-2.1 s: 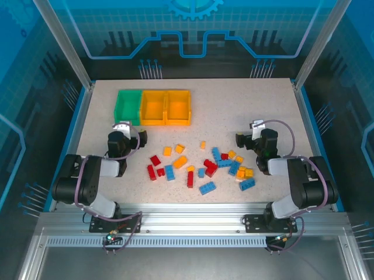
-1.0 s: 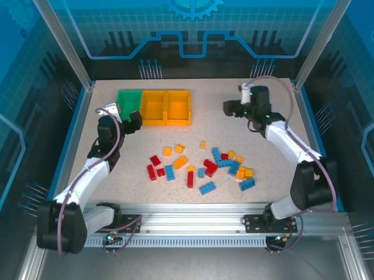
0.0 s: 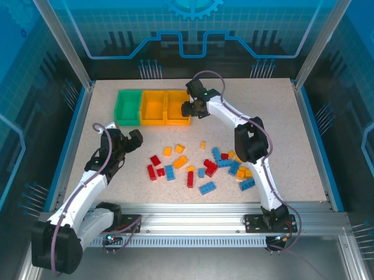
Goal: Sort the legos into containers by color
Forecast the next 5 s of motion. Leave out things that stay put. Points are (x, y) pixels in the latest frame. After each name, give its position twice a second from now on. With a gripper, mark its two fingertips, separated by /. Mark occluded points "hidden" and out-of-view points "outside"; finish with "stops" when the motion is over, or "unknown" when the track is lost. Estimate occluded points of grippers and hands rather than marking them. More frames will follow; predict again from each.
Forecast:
joined green and yellow bins: (153, 107) (160, 111) (178, 112) (196, 113) (203, 113) (203, 113) (203, 113) (202, 116) (201, 121) stops
robot's left gripper: (118, 142)/(136, 134) (120, 148)/(138, 138) (138, 157)/(156, 150) (143, 161)/(161, 154) (148, 161)/(163, 156) (152, 162)/(162, 158) (154, 160)/(161, 157) (155, 144)/(162, 142) (163, 123)/(170, 122) (166, 123)/(178, 121) (156, 134)/(176, 132)
robot's right gripper: (185, 113)/(195, 112) (196, 114)/(199, 114) (230, 122)/(233, 122) (237, 124)/(249, 126) (240, 121)/(252, 123) (238, 123)/(250, 125) (238, 123)/(250, 125) (239, 124)/(242, 124) (238, 124)/(241, 124) (231, 127)/(245, 127) (240, 144)/(254, 146)

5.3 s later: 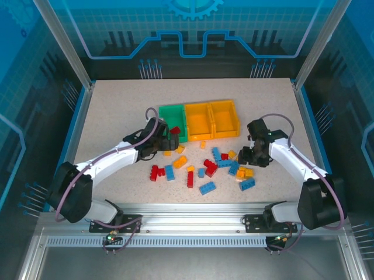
long red brick: (154, 173) (154, 173) (154, 173) (154, 173) (154, 173) (154, 173) (154, 173) (154, 173) (156, 168) (164, 144) (171, 121)
square yellow brick: (249, 173) (248, 173) hidden hidden hidden (222, 121) stops
robot's left gripper: (154, 141)/(174, 140) (152, 144)/(172, 143) (151, 145)/(171, 144) (152, 147)/(172, 146) (145, 162)/(165, 159) (143, 170)/(160, 166) (142, 173)/(158, 169) (147, 171)/(158, 168) (150, 169)/(155, 168) (159, 137)/(164, 137) (165, 116)/(171, 115)
robot's right gripper: (242, 162)/(254, 164) (245, 174)/(254, 175) (246, 172)/(252, 173) (234, 135)/(239, 136) (223, 116)/(228, 117) (218, 116)/(230, 118) (216, 115)/(230, 116) (217, 114)/(231, 116) (221, 120)/(235, 121) (233, 143)/(248, 145) (239, 170)/(256, 175)

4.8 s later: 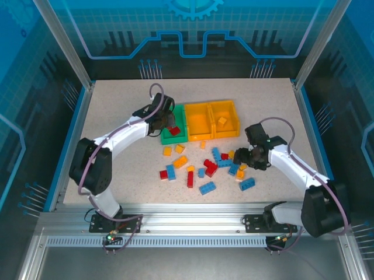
long blue brick: (247, 184) (247, 184) (247, 184) (247, 184) (248, 183) hidden hidden hidden (201, 120) (197, 126) (197, 126)
robot's left gripper: (164, 119)/(169, 119) (165, 115)/(174, 114) (163, 118)/(175, 117) (162, 118)/(175, 116) (162, 118)/(174, 117) (161, 122)/(173, 120) (155, 137)/(170, 136) (156, 149)/(170, 148) (158, 155)/(172, 155) (163, 151)/(174, 151) (165, 150)/(171, 150)
robot's right gripper: (238, 161)/(254, 165) (242, 178)/(259, 185) (240, 184)/(255, 191) (238, 181)/(252, 188) (242, 183)/(249, 186) (244, 169)/(250, 171) (213, 129)/(218, 130) (198, 121)/(203, 121) (195, 122)/(204, 122) (198, 120)/(212, 120) (235, 123)/(250, 126)

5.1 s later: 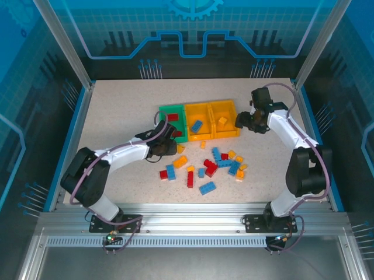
square yellow brick: (239, 159) (239, 159) (239, 159) (239, 159) (239, 159) (239, 159) hidden hidden hidden hidden (243, 151)
robot's left gripper: (166, 148)/(172, 148) (193, 117)/(201, 117) (219, 114)/(226, 114) (217, 116)/(228, 116) (202, 123)/(216, 123) (192, 135)/(207, 135) (186, 139)/(201, 139) (185, 140)/(200, 140) (184, 142)/(200, 142) (179, 144)/(195, 144) (168, 150)/(185, 150)
robot's right gripper: (239, 125)/(253, 128) (238, 127)/(251, 131) (236, 132)/(248, 136) (233, 158)/(246, 163) (233, 172)/(245, 176) (234, 174)/(246, 178) (233, 173)/(243, 175) (234, 175)/(246, 177) (235, 177)/(246, 178) (236, 169)/(242, 170) (229, 124)/(234, 125)

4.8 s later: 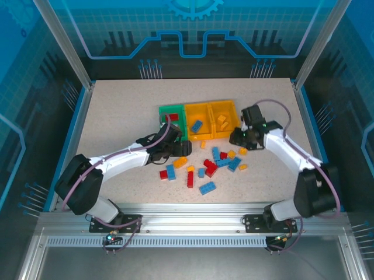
long blue brick: (207, 188) (207, 188) (207, 188) (207, 188) (207, 188) (207, 188) (207, 188) (207, 188) (207, 188) (208, 188) (208, 167)
robot's left gripper: (170, 148)/(188, 147) (170, 151)/(187, 153) (172, 149)/(188, 151) (179, 148)/(185, 149) (187, 135)/(193, 135) (219, 113)/(225, 113) (218, 116)/(230, 117) (202, 116)/(220, 118) (182, 123)/(201, 124) (169, 126)/(188, 126) (161, 135)/(180, 135)
robot's right gripper: (233, 141)/(238, 142) (226, 117)/(231, 118) (223, 116)/(236, 119) (238, 118)/(251, 122) (239, 124)/(252, 128) (238, 139)/(252, 144) (231, 159)/(244, 163) (214, 176)/(228, 181) (203, 185)/(217, 191) (205, 186)/(214, 190) (202, 170)/(208, 172)

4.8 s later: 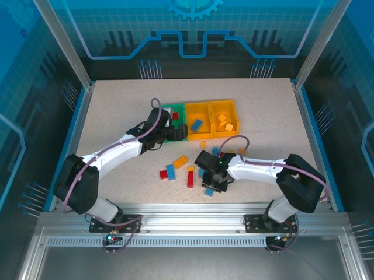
long blue brick: (210, 188) (205, 136) (200, 124) (199, 118) (199, 118) (199, 118) hidden hidden hidden (197, 118) (197, 118)
long yellow brick: (180, 162) (180, 162) (180, 162) hidden (180, 162) hidden hidden (219, 126) stops
robot's left gripper: (165, 130)/(184, 130) (158, 142)/(177, 142) (160, 150)/(179, 151) (170, 156)/(187, 164) (174, 160)/(184, 166) (180, 155)/(186, 158) (206, 126)/(212, 128) (218, 117)/(225, 119) (206, 121)/(224, 123) (186, 128)/(204, 128) (163, 133)/(182, 131)
robot's right gripper: (207, 186)/(213, 188) (202, 134)/(207, 135) (197, 114)/(203, 114) (195, 113)/(209, 115) (235, 113)/(249, 119) (232, 118)/(242, 121) (225, 127)/(238, 130) (235, 139)/(249, 144) (235, 150)/(249, 154) (238, 152)/(249, 155) (242, 153)/(248, 155)

